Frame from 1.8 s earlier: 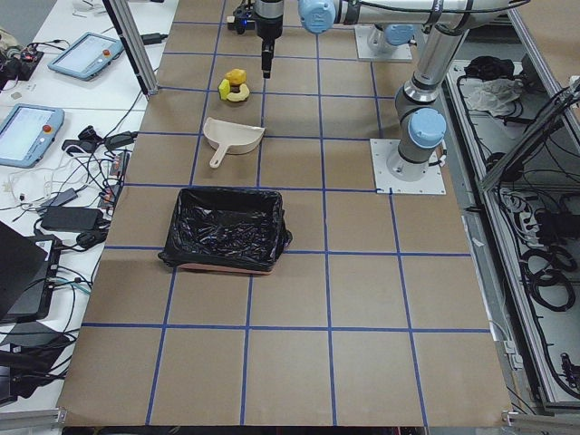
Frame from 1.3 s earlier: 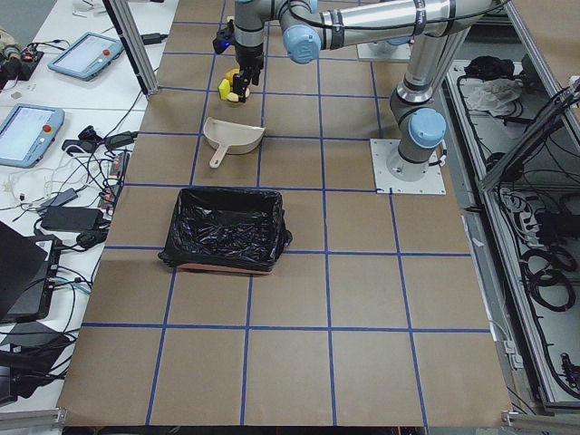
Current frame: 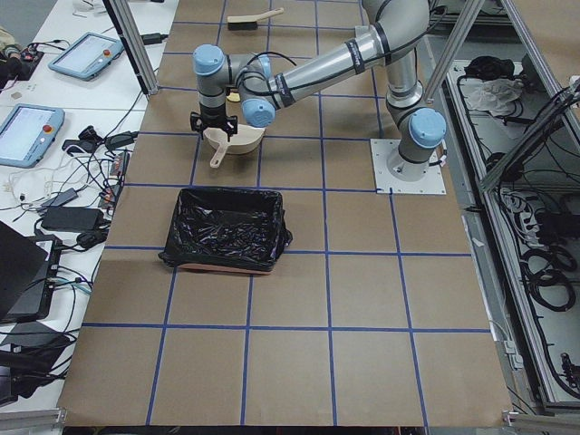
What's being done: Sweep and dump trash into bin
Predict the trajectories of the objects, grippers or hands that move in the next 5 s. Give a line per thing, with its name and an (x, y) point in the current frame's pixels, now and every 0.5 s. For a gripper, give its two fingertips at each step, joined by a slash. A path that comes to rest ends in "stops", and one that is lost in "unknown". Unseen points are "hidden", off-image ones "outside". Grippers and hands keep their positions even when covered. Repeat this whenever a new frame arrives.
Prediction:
hand brush with black bristles: (251, 20) (251, 20) (251, 20) (251, 20) (251, 20) (251, 21) (252, 21) (251, 20) (247, 14) (245, 25) (243, 38)
robot's left gripper: (204, 139)/(228, 141) (203, 147)/(227, 149) (209, 147)/(232, 149) (212, 152)/(235, 153) (214, 156)/(236, 157) (217, 157)/(234, 158) (222, 158)/(231, 158) stops
robot's right gripper: outside (269, 7)/outside (271, 17)/(268, 7) (275, 21)/(272, 13) (276, 21)/(274, 13) (275, 21)/(274, 14) (275, 20)/(274, 16) (275, 19)/(274, 16) (268, 14)/(268, 11) (263, 24)/(263, 21) (264, 41)/(265, 38)

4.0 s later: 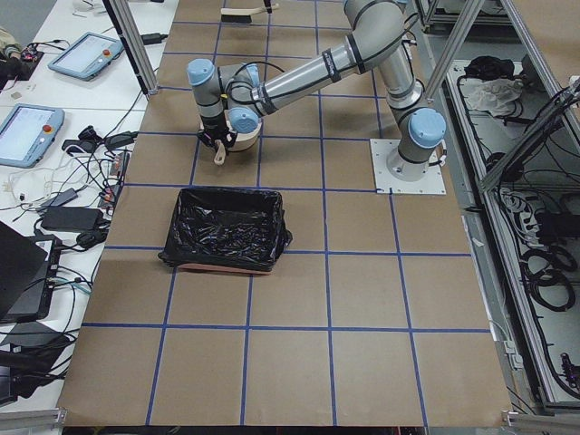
hand brush with black bristles: (246, 14) (245, 26) (243, 38) (243, 50) (248, 59) (253, 67) (256, 74) hidden hidden hidden hidden
robot's right gripper: (268, 14)/(268, 11) (263, 25)/(263, 22) (264, 42)/(265, 39) (269, 55)/(269, 52) (273, 65)/(274, 62) (275, 71)/(276, 67) (276, 75)/(277, 72) (272, 85)/(273, 81) (273, 95)/(275, 91) (276, 105)/(278, 101) (279, 114)/(280, 110)

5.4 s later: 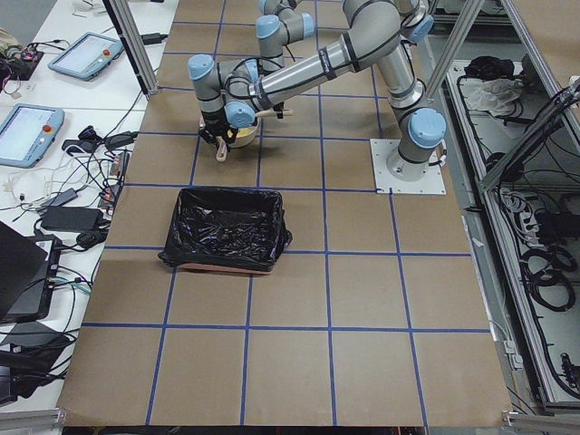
beige dustpan: (229, 131) (228, 131) (227, 131) (226, 131) (221, 134) (219, 140) (224, 160) (231, 183) (239, 207) (241, 218) (243, 227)
hand brush with black bristles: (258, 116) (250, 88) (242, 59) (234, 31) (239, 11) (246, 9) (247, 11) (246, 12) stops
orange-yellow potato-shaped toy: hidden hidden hidden hidden hidden hidden hidden hidden (239, 188) (239, 197) (238, 207)
toy croissant: (242, 130) (241, 129) (240, 129) (238, 129) (234, 133) (233, 137) (239, 155) (248, 178) (257, 201) (256, 212) (254, 223)
robot's left gripper: (220, 152)/(229, 151) (220, 151)/(228, 151) (220, 151)/(228, 151) (218, 150)/(227, 150) (217, 154)/(226, 154) (218, 166)/(228, 165) (220, 187)/(231, 185) (224, 216)/(235, 216) (228, 241)/(240, 241) (226, 257)/(238, 258) (219, 259)/(230, 260)
robot's right gripper: (281, 120)/(282, 116) (274, 110)/(276, 107) (270, 87)/(272, 84) (261, 43)/(263, 39) (262, 17)/(263, 13) (270, 9)/(271, 6) (268, 14)/(269, 10) stops

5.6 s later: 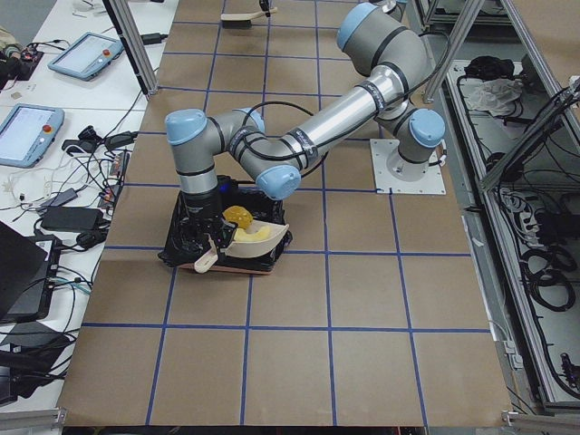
beige dustpan: (246, 238) (242, 242) (239, 240) (238, 238) (234, 235) (228, 232) (222, 228) (217, 223) (216, 215) (215, 207) (213, 204)
robot's left gripper: (211, 257)/(223, 259) (205, 255)/(216, 257) (204, 247)/(215, 249) (202, 243)/(212, 245) (192, 238)/(202, 240) (184, 221)/(195, 223) (178, 218)/(189, 220) (181, 216)/(193, 218) (182, 204)/(194, 206) (184, 192)/(197, 193) (184, 190)/(197, 192)
robot's right gripper: (268, 18)/(268, 15) (267, 18)/(267, 13) (265, 14)/(265, 4) outside outside outside outside outside stops

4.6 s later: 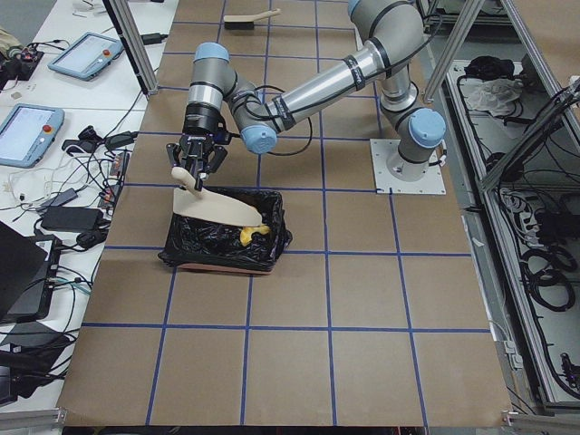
beige dustpan: (215, 206) (213, 204) (211, 202) (209, 200) (207, 177) (205, 152) (220, 128) (228, 115) (229, 118) (228, 128) (226, 136)
robot's left gripper: (184, 191)/(197, 192) (184, 191)/(197, 192) (186, 192)/(199, 193) (178, 187)/(190, 189) (169, 174)/(180, 178) (174, 159)/(185, 165) (190, 146)/(201, 149) (211, 138)/(221, 139) (214, 144)/(223, 145) (210, 152)/(219, 153) (209, 155)/(218, 156)

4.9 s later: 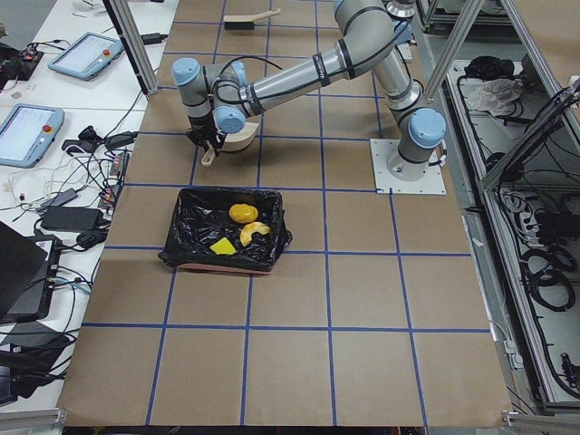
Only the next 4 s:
robot's left gripper: (209, 154)/(218, 155) (209, 155)/(217, 156) (209, 154)/(217, 155) (210, 153)/(218, 154) (206, 150)/(221, 151) (205, 137)/(226, 137) (221, 106)/(244, 100) (240, 80)/(259, 66) (263, 68)/(270, 49)

